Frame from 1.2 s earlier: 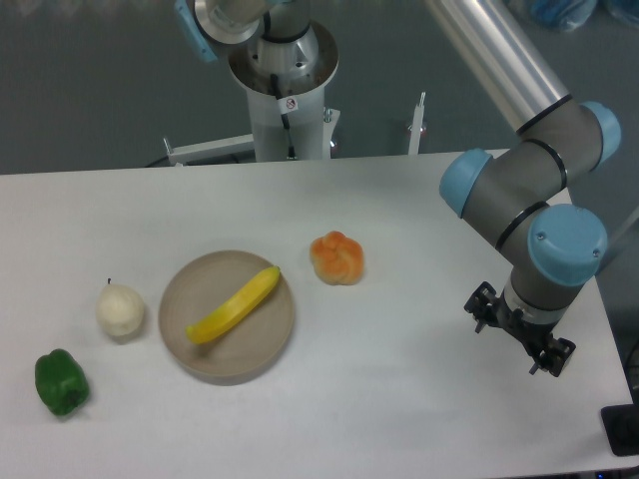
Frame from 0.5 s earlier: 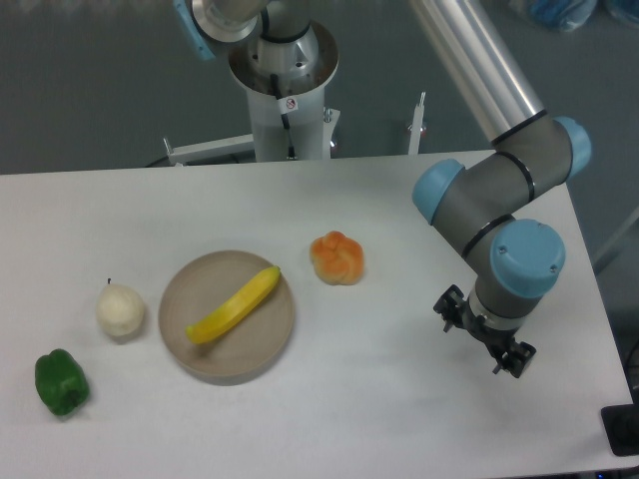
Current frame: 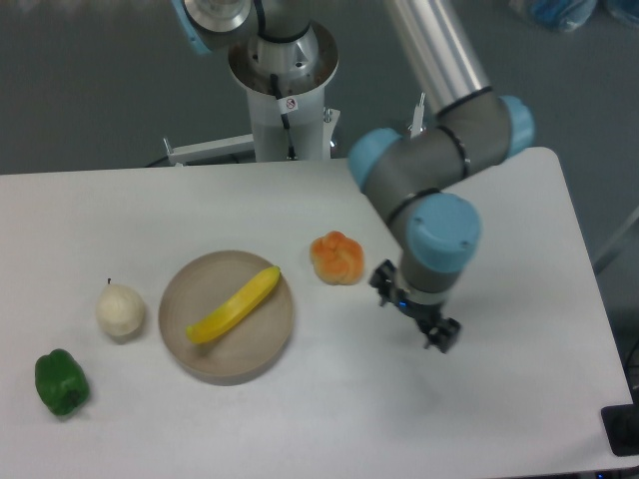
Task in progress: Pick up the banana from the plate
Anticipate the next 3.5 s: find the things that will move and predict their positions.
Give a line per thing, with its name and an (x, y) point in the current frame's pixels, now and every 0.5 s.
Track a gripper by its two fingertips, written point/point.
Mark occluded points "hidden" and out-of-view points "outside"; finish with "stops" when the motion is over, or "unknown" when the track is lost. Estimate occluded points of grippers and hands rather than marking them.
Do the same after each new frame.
yellow banana: (235, 306) (235, 306) (235, 306) (237, 308) (252, 302) (303, 302) (375, 313) (448, 324)
gripper: (431, 340)/(390, 302) (300, 320)/(267, 280) (254, 335)/(222, 296) (225, 339)/(205, 318) (223, 323)/(223, 323) (279, 318)/(279, 318) (387, 350)/(387, 350) (455, 351)/(455, 351)

